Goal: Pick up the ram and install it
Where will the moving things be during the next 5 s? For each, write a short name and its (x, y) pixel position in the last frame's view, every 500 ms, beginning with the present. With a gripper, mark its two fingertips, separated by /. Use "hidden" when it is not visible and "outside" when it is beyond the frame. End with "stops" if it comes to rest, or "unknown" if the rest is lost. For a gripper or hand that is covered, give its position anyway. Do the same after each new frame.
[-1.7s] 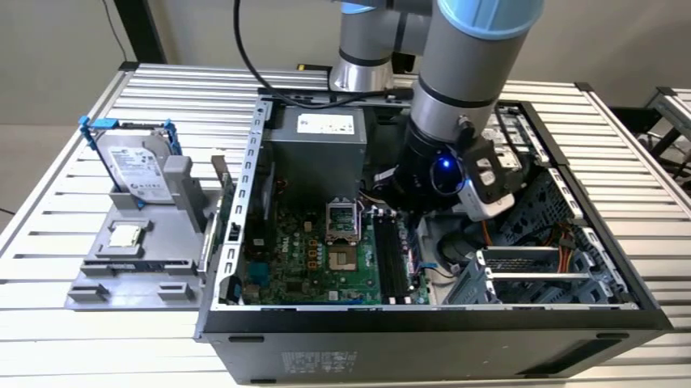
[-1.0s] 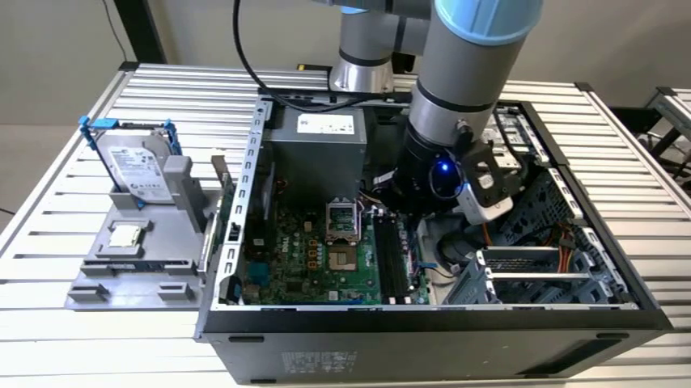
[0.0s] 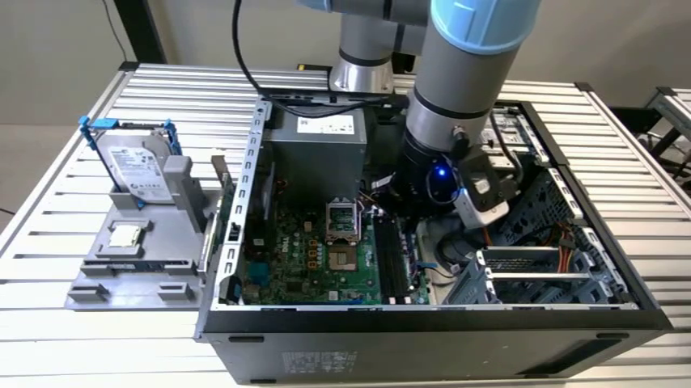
RAM stick: (408, 238) (407, 241) (407, 243) (406, 245) (405, 246) (405, 248) stops

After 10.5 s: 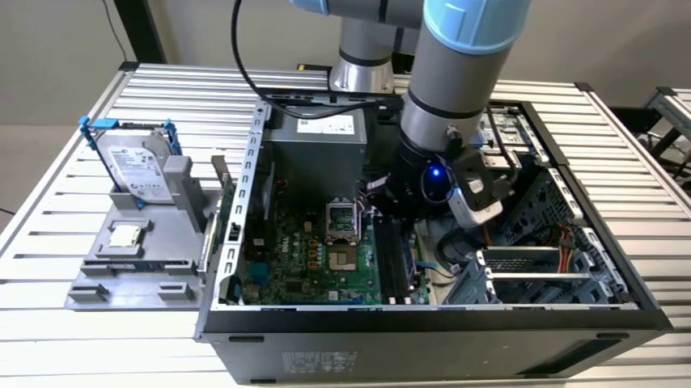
RAM stick: (405, 239) (405, 238) (406, 236) (406, 237) (406, 240) (407, 244) (407, 248) (405, 251) stops

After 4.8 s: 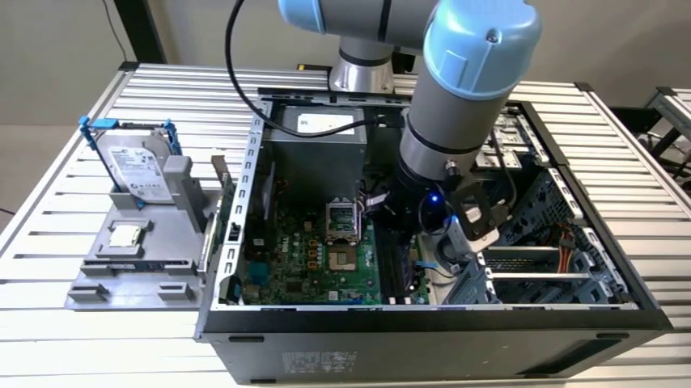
gripper: (402, 240)/(402, 240) (402, 240)/(402, 240) (401, 240)/(401, 240) (400, 241)/(400, 241) (399, 243)/(399, 243) (399, 243)/(399, 243) (399, 243)/(399, 243) (399, 243)/(399, 243) (431, 238)/(372, 236) (435, 229)/(374, 227) (438, 222)/(376, 221)

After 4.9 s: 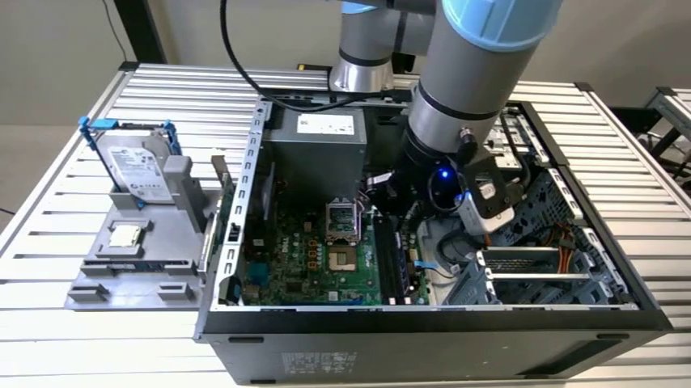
gripper: (438, 222)/(376, 221) (405, 226)/(405, 226) stops

